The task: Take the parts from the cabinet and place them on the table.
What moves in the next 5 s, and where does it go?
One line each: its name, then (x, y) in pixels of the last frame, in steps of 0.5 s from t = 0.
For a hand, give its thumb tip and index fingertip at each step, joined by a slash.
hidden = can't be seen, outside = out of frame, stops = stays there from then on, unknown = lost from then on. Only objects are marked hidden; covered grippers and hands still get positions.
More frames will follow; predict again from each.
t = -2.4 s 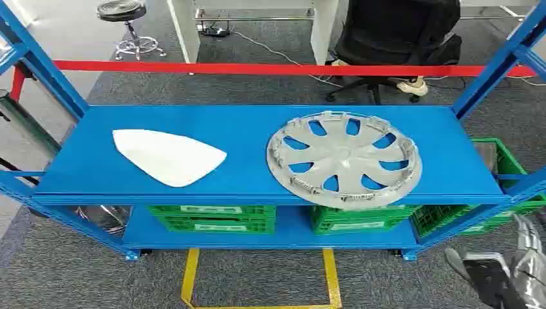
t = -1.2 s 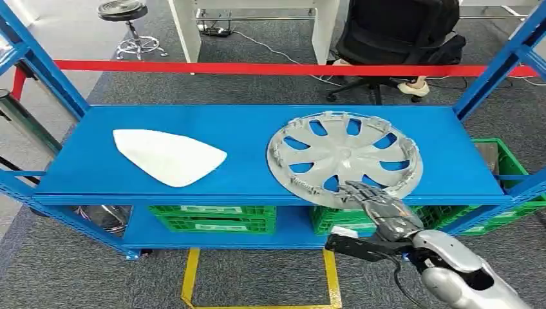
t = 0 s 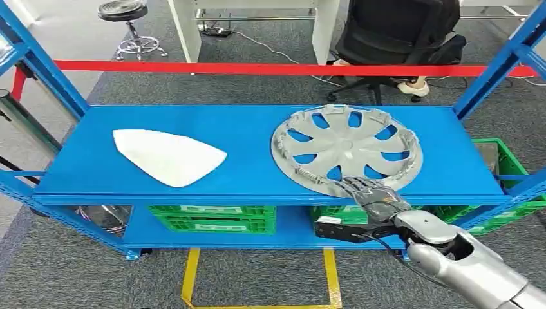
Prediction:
gray plastic hubcap: (347, 151) (347, 151) (347, 151) (347, 151) (344, 149) (333, 151) (321, 153) (286, 170) stops
five-fingered robot hand: (350, 203)/(335, 183) (349, 202)/(333, 181) (356, 200)/(340, 180) (365, 198)/(355, 179) (364, 191)/(358, 171) (351, 191)/(344, 175) (335, 192)/(325, 181) (317, 207)/(309, 195) stops

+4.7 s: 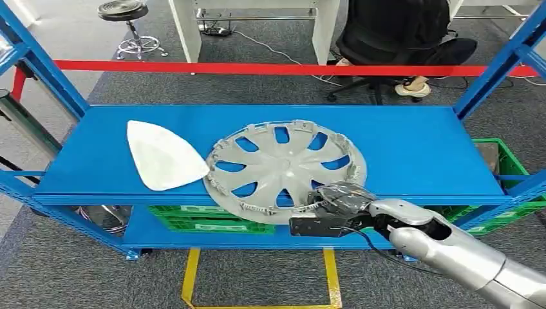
gray plastic hubcap: (286, 172) (286, 172) (275, 175) (275, 173) (286, 165) (296, 157) (294, 153) (280, 152) (285, 151) (276, 149) (279, 150)
white curved plastic cover: (164, 157) (165, 157) (160, 157) (156, 156) (153, 153) (149, 150) (150, 141) (156, 128) (159, 112) (160, 93) (206, 77)
five-fingered robot hand: (317, 210)/(308, 197) (317, 210)/(308, 198) (309, 215)/(306, 199) (307, 217)/(308, 199) (310, 218)/(312, 199) (313, 218)/(317, 200) (313, 218)/(317, 199) (311, 218)/(314, 197) (303, 213)/(308, 192) stops

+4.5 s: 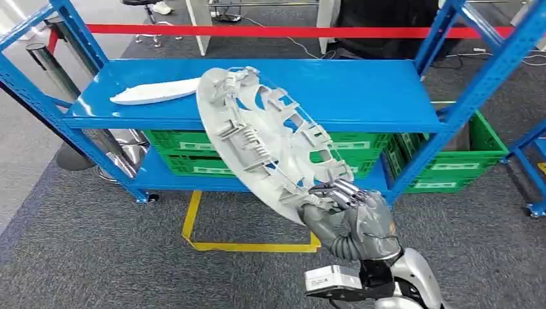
gray plastic hubcap: (276, 149) (279, 150) (283, 152) (287, 154) (276, 153) (265, 153) (258, 153) (254, 154) (246, 154) stops
white curved plastic cover: (160, 91) (210, 76) (260, 60) (310, 44) (381, 54) (453, 63) hidden hidden hidden hidden hidden
five-fingered robot hand: (303, 210)/(308, 191) (305, 210)/(309, 191) (306, 211)/(310, 192) (308, 211)/(311, 192) (299, 210)/(301, 191) (289, 210)/(291, 191) (284, 210)/(285, 190) (280, 209)/(281, 190) (280, 209)/(281, 190) stops

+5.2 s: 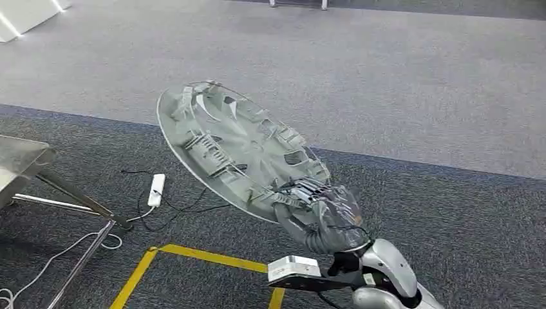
gray plastic hubcap: (244, 154) (264, 155) (272, 156) (276, 156) (264, 155) (251, 154) (256, 156) (265, 160) (261, 158) stops
five-fingered robot hand: (276, 207)/(278, 189) (300, 208)/(301, 191) (301, 209)/(301, 191) (301, 209)/(299, 190) (294, 209)/(293, 190) (287, 208)/(288, 190) (291, 210)/(291, 192) (298, 212)/(297, 195) (299, 210)/(299, 194) (293, 210)/(295, 193) (289, 210)/(291, 192)

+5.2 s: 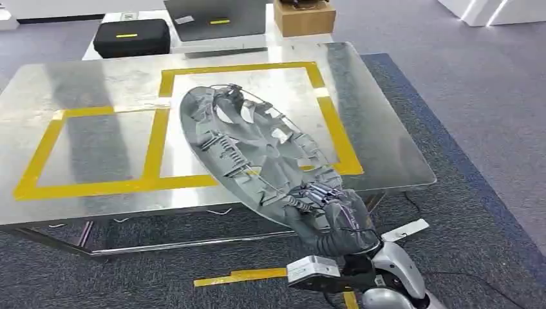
gray plastic hubcap: (261, 158) (267, 154) (282, 156) (267, 159) (275, 164) (262, 167) (247, 169) (234, 171) (231, 171) (232, 171) (238, 173)
five-fingered robot hand: (288, 210)/(290, 192) (305, 205)/(306, 187) (316, 207)/(318, 190) (307, 211)/(307, 193) (303, 213)/(303, 195) (295, 216)/(295, 198) (284, 218)/(285, 200) (273, 220)/(274, 201) (267, 220)/(268, 201) (266, 218)/(267, 199) (271, 217)/(272, 198)

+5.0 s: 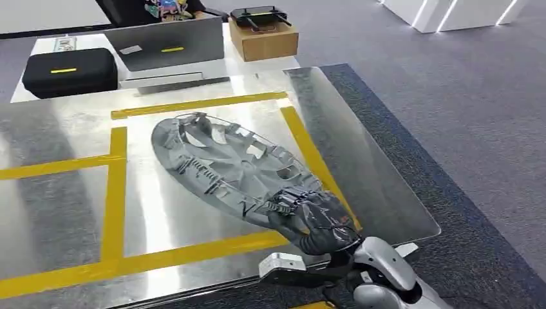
gray plastic hubcap: (238, 173) (250, 172) (209, 192) (148, 215) (163, 226) (169, 227) (171, 227) (164, 221) (169, 201) (168, 180) (163, 163)
five-fingered robot hand: (271, 217)/(272, 198) (276, 214)/(276, 197) (234, 232)/(229, 218) (202, 245)/(190, 232) (179, 268)/(152, 213) (182, 283)/(157, 207) (232, 269)/(206, 186) (261, 262)/(235, 176) (259, 258)/(234, 171) (256, 254)/(232, 168) (253, 251)/(229, 166)
human hand: outside outside outside (77, 35)/(53, 36) (71, 47)/(49, 48) (67, 46)/(49, 49) (52, 44)/(41, 46) (52, 43)/(42, 46) (75, 35)/(56, 39) (93, 22)/(75, 27) (104, 9)/(93, 15)

